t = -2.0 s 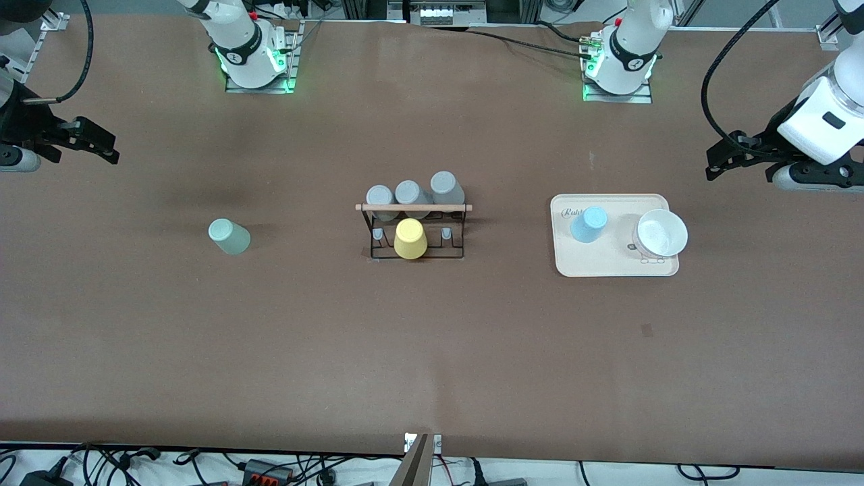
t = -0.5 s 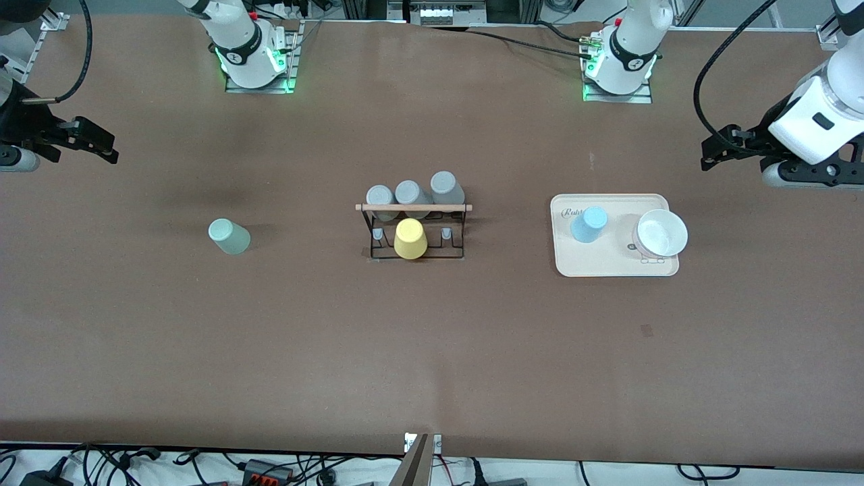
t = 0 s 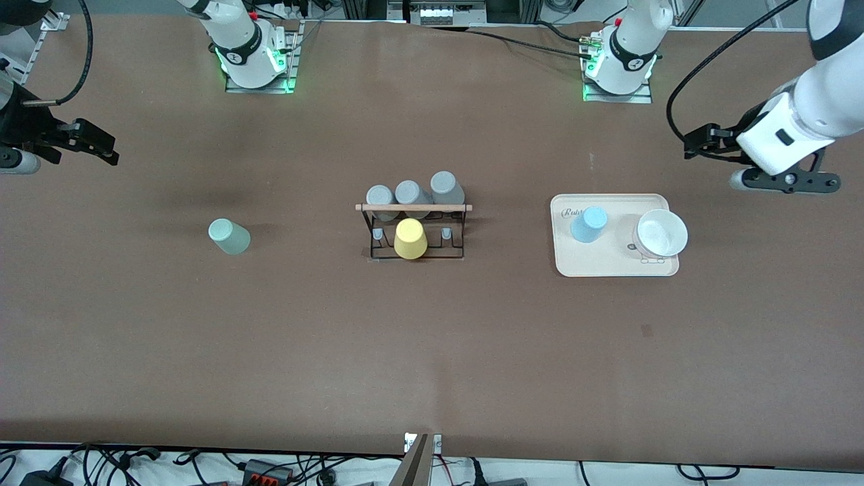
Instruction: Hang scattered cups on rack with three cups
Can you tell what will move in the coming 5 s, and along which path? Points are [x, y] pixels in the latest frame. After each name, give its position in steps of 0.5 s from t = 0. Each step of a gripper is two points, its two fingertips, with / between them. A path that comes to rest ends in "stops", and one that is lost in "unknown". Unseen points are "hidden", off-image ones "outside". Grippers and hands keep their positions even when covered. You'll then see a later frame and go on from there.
light blue cup: [589, 224] [589, 224] [588, 225] [587, 225] [586, 227] [586, 228] [587, 240] [559, 237] [485, 233] [453, 232] [449, 233]
robot's left gripper: [688, 154]/[739, 158] [635, 185]/[681, 192] [588, 207]/[628, 212] [577, 218]/[612, 222] [571, 220]/[605, 223] [575, 223]/[600, 225] [582, 232]/[608, 234] [549, 229]/[579, 233] [464, 221]/[494, 220] [436, 224]/[465, 222] [432, 226]/[462, 224]
robot's right gripper: [61, 159]/[114, 161] [63, 164]/[115, 165] [74, 178]/[125, 179] [80, 186]/[131, 187] [79, 186]/[130, 187] [68, 182]/[120, 183] [66, 181]/[119, 182] [71, 181]/[123, 182] stops

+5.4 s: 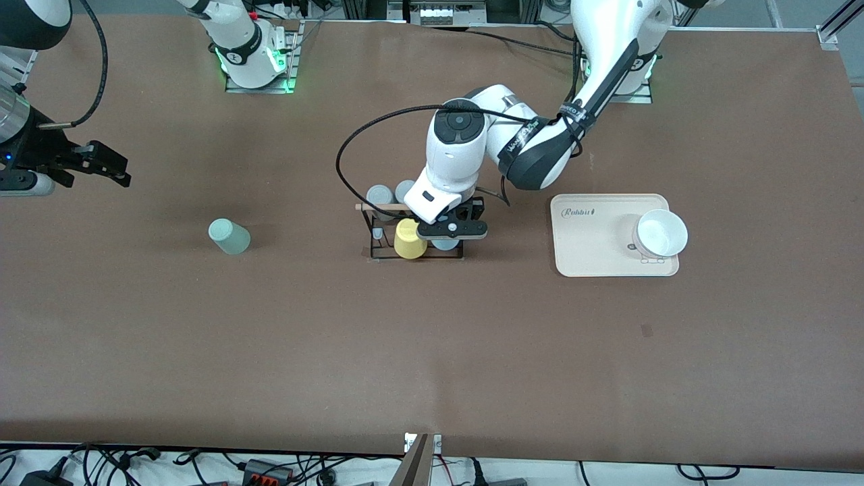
mint green cup: [229, 236] [229, 236] [229, 236] [229, 236] [229, 236] [229, 236] [229, 236] [230, 236] [230, 236] [231, 236] [250, 233]
robot's left gripper: [430, 225]/[458, 224] [431, 226]/[459, 228] [431, 227]/[459, 230] [426, 228]/[465, 232] [481, 226]/[526, 230] [601, 221]/[654, 227] [684, 197]/[738, 203] [713, 180]/[767, 181] [720, 171]/[776, 172] stops
robot's right gripper: [73, 182]/[126, 182] [76, 183]/[128, 183] [79, 184]/[130, 184] [106, 198]/[154, 197] [127, 211]/[172, 210] [150, 229]/[192, 227] [179, 239]/[217, 237] [194, 240]/[231, 239] [200, 235]/[235, 236] [205, 234]/[238, 234] [209, 232]/[233, 232]

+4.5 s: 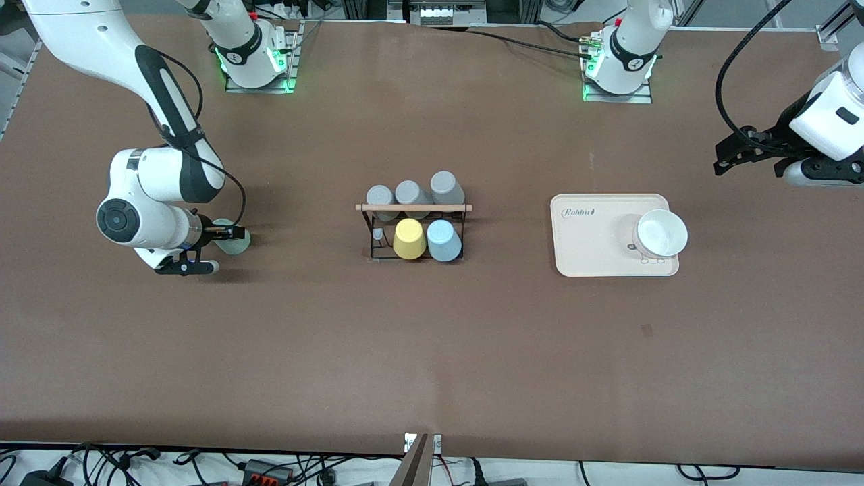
mint green cup: [231, 236] [250, 233] [270, 230] [289, 227] [341, 229] [367, 233] [377, 234] stops
robot's left gripper: [718, 171]/[773, 172] [714, 170]/[770, 172] [711, 170]/[767, 172] [710, 170]/[766, 172] [708, 169]/[764, 172] [708, 169]/[763, 172] [708, 169]/[763, 172] [708, 169]/[763, 172] [707, 169]/[763, 172] [700, 168]/[756, 172] [700, 168]/[756, 172]
robot's right gripper: [205, 234]/[238, 234] [209, 232]/[233, 232] [210, 229]/[238, 229] [270, 222]/[299, 224] [324, 224]/[354, 224] [347, 225]/[376, 224] [357, 224]/[386, 223] [360, 230]/[388, 229] [361, 232]/[388, 231] [360, 233]/[389, 232] [348, 237]/[388, 236]

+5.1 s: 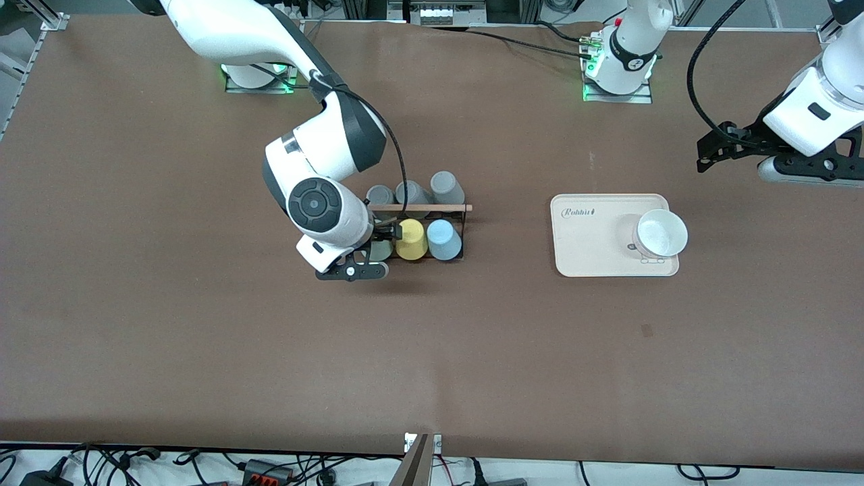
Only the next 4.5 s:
robot's right gripper: [347, 238]/[387, 237] [287, 252]/[331, 255] [185, 254]/[234, 263] [74, 244]/[127, 248] [40, 221]/[97, 223] [66, 195]/[119, 197] [68, 183]/[120, 185] [66, 184]/[118, 185] stops

